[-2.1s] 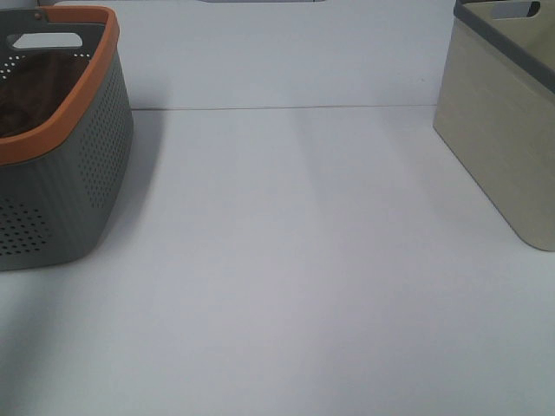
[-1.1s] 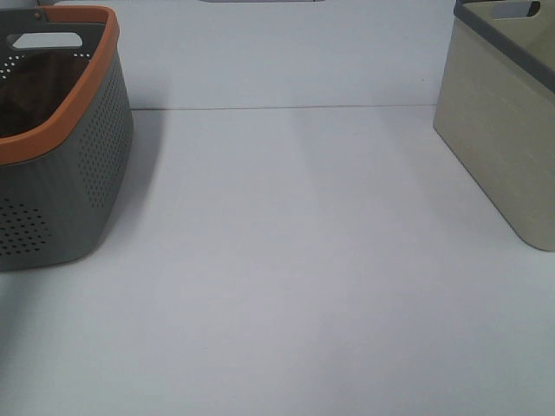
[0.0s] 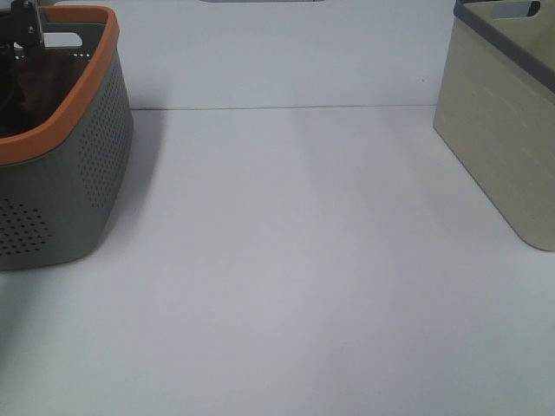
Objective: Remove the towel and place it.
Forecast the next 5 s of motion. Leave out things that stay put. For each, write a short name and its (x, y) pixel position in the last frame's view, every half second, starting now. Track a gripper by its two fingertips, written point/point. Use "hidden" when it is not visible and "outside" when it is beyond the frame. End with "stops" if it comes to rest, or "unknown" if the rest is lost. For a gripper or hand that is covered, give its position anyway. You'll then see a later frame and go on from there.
brown towel: (31, 95) (31, 95) (31, 95) (31, 95) (31, 95) (26, 82) (37, 69) (77, 68) (118, 68) (258, 88) (278, 95)
left gripper: (2, 128)/(26, 116) (8, 138)/(36, 126) (19, 142)/(36, 133) (24, 140)/(29, 138) (26, 133)/(30, 132) (14, 69)/(19, 68) outside outside outside outside outside
right gripper: outside outside outside outside outside outside outside outside outside (486, 125)/(548, 87) (440, 102)/(496, 69)

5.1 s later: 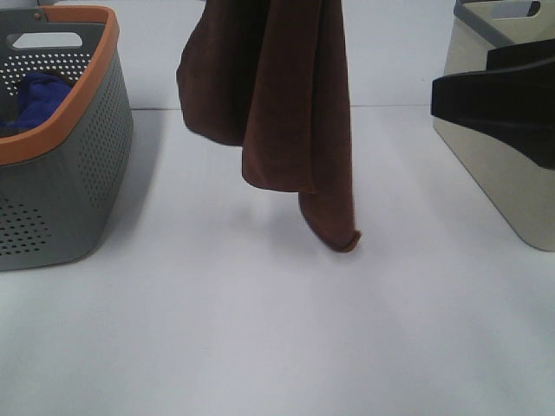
brown towel: (276, 95) (289, 127) (297, 113) (287, 113) (293, 113) (283, 108) (277, 113) (279, 114) (277, 128) (285, 127) (293, 126)
right gripper: (432, 98)/(487, 66) (397, 67)/(436, 38) (393, 43)/(421, 16) (320, 140)/(353, 105) (301, 155)/(334, 125) (294, 162)/(331, 134) (275, 191)/(310, 159) (257, 193)/(298, 166) (276, 205)/(288, 192) (311, 155)/(320, 145) (346, 105)/(352, 97)

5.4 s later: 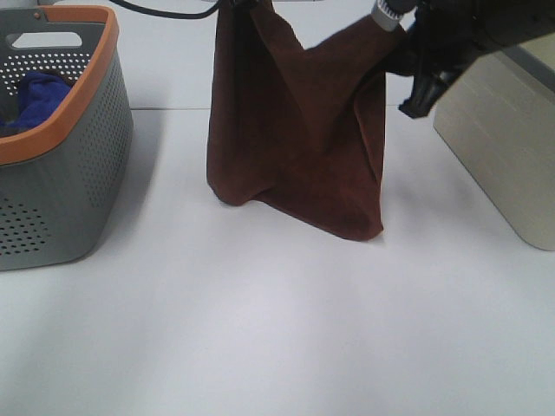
brown towel: (299, 126) (279, 46) (302, 114) (305, 172) (309, 204) (313, 228) (317, 232) stops
left gripper: (241, 14)/(246, 12) outside (231, 102)/(236, 101) (201, 181)/(207, 180) (199, 227)/(206, 225) (205, 236)/(213, 233) (226, 183)/(237, 178) (247, 121)/(260, 113) outside outside outside
right gripper: (375, 66)/(378, 59) outside (375, 116)/(371, 109) (409, 200)/(403, 196) (416, 249)/(408, 245) (414, 253)/(397, 248) (418, 182)/(376, 179) (422, 103)/(358, 100) outside outside outside

